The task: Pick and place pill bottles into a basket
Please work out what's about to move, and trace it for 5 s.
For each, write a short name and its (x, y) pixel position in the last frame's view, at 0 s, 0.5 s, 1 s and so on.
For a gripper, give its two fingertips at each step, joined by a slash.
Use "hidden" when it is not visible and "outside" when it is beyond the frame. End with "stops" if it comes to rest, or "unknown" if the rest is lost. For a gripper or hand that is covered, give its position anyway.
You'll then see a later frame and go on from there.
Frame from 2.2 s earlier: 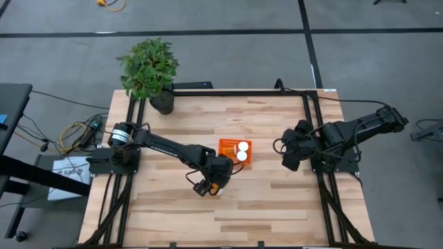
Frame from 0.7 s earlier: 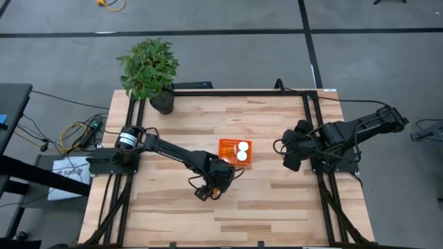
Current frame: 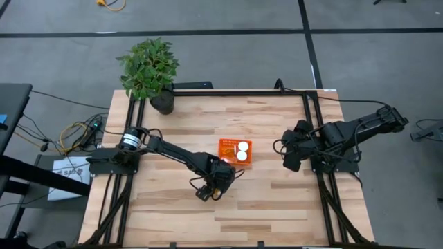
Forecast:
orange pill bottle with white cap: (216, 187) (217, 188) (218, 187) (222, 181) (227, 172) (229, 166) (233, 156) (235, 150) (235, 147) (235, 145) (233, 144)
robot's left gripper: (220, 184)/(214, 192) (219, 184)/(214, 192) (220, 184)/(215, 191) (225, 177)/(220, 184) (230, 170)/(225, 178) (231, 165)/(227, 173) (238, 149)/(236, 158) (241, 156)/(238, 165) (235, 147)/(235, 157) (236, 141)/(236, 150) (234, 138)/(235, 147)
robot's right gripper: (282, 153)/(288, 138) (281, 153)/(287, 138) (281, 153)/(287, 138) (281, 153)/(287, 138) (281, 153)/(287, 138) (283, 153)/(288, 138) (283, 153)/(288, 138) (282, 151)/(288, 136) (282, 148)/(288, 134) (282, 144)/(289, 130) (282, 141)/(290, 127)

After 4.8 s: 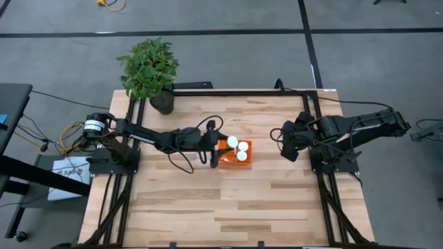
orange pill bottle with white cap: (231, 143) (235, 145) (236, 147) (237, 150) (238, 153) stops
robot's left gripper: (233, 139)/(234, 148) (239, 144)/(239, 152) (239, 147)/(240, 155) (239, 149)/(240, 157) (241, 152)/(241, 161) (241, 154)/(241, 162) stops
robot's right gripper: (283, 142)/(290, 128) (282, 141)/(289, 127) (282, 141)/(289, 127) (268, 152)/(270, 137) (256, 155)/(254, 138) (249, 160)/(244, 144) (248, 160)/(239, 146) (246, 161)/(235, 149) (244, 160)/(234, 150) stops

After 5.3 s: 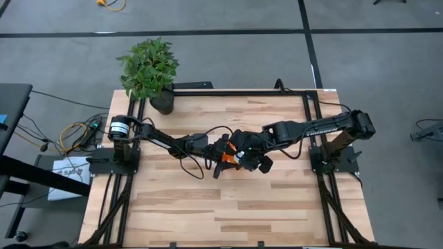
orange pill bottle with white cap: (238, 156) (238, 157) (238, 157) (245, 174) (255, 194) (265, 209) (265, 208) (266, 210) (267, 210) hidden hidden
robot's left gripper: (243, 158)/(241, 166) (242, 158)/(241, 166) (243, 157)/(241, 167) (236, 157)/(234, 169) (225, 150)/(225, 162) (223, 154)/(223, 166) (225, 165)/(223, 177) (217, 166)/(215, 180) (208, 163)/(207, 178) (208, 165)/(206, 179) (207, 167)/(205, 182)
robot's right gripper: (242, 160)/(235, 153) (243, 160)/(236, 153) (244, 160)/(237, 153) (244, 159)/(237, 152) (241, 151)/(238, 147) (250, 153)/(246, 148) (265, 180)/(258, 167) (268, 196)/(261, 185) (272, 207)/(263, 195) (272, 213)/(263, 201) (273, 209)/(265, 198)

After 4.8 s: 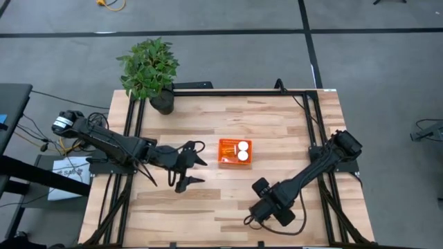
robot's left gripper: (207, 166)/(205, 181) (207, 167)/(205, 182) (207, 167)/(205, 182) (207, 167)/(205, 182) (206, 169)/(203, 184) (206, 170)/(203, 185) (204, 171)/(201, 185) (204, 171)/(201, 185) (204, 171)/(201, 185) (204, 171)/(201, 186) (200, 154)/(196, 171)
robot's right gripper: (274, 209)/(265, 198) (271, 212)/(262, 200) (270, 213)/(261, 203) (266, 209)/(262, 202) (253, 201)/(249, 193) (235, 183)/(234, 175) (227, 165)/(226, 157) (228, 156)/(228, 149) (229, 158)/(229, 149) (230, 159)/(230, 148) (236, 141)/(237, 129)

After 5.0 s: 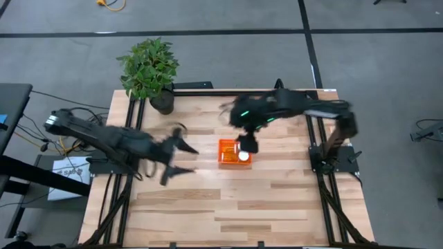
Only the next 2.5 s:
robot's left gripper: (200, 154)/(196, 171) (163, 127)/(159, 144) (173, 139)/(168, 154) (176, 142)/(172, 155) stops
robot's right gripper: (236, 141)/(237, 129) (267, 118)/(268, 103) (268, 138)/(268, 127) (274, 141)/(274, 131) (275, 142)/(276, 134) (275, 143)/(277, 136)

